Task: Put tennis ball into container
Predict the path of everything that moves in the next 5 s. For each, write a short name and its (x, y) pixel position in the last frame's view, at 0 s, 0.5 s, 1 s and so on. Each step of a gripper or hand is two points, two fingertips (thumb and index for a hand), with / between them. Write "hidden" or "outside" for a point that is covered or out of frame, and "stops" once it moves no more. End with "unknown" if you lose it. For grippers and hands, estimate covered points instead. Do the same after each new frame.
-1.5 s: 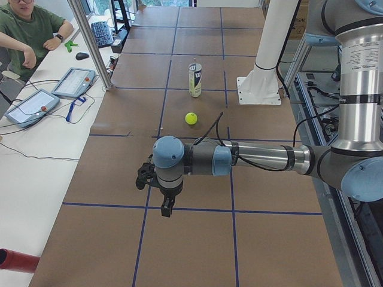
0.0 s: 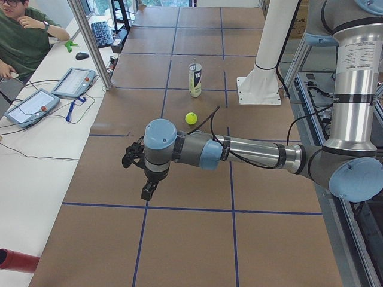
yellow tennis ball: (191, 118) (191, 118) (191, 118) (191, 118) (191, 118) (191, 118) (191, 118) (191, 118) (191, 108) (191, 87) (191, 70)
robot gripper: (145, 200)/(148, 195) (156, 170)/(158, 166) (166, 142)/(167, 137) (176, 125)/(177, 122) (184, 120)/(184, 117) (188, 121)/(188, 116) (192, 123)/(191, 116) (193, 124)/(190, 116) (193, 114)/(190, 106) (193, 93)/(189, 86) (193, 75)/(189, 69)
human hand on the right: (21, 18)/(17, 20) (24, 15)/(16, 19) (28, 13)/(14, 18) (29, 15)/(17, 21) (28, 14)/(17, 20) (29, 12)/(19, 19) (29, 10)/(20, 18) (29, 10)/(20, 16) (28, 11)/(19, 17) (27, 13)/(15, 20) (26, 17)/(16, 21)

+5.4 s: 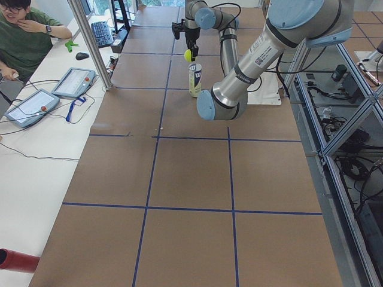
yellow tennis ball: (190, 56) (192, 59) (194, 63) (194, 66) (195, 69) stops
robot gripper: (193, 60)/(189, 54) (195, 63)/(190, 57) (193, 67)/(189, 62) (183, 75)/(180, 71) (173, 84)/(172, 80) (166, 121)/(166, 116) (159, 164)/(160, 159) (155, 197)/(158, 193) (160, 208)/(162, 203) (165, 219)/(167, 214) (166, 219)/(167, 214)
human hand on the right: (25, 20)/(17, 22) (24, 20)/(17, 21) (23, 20)/(16, 21) (23, 19)/(16, 20) (23, 18)/(16, 19) (25, 18)/(19, 20) (27, 19)/(23, 22) (29, 19)/(26, 23) (31, 18)/(28, 21) (33, 16)/(30, 20) (30, 12)/(27, 16)

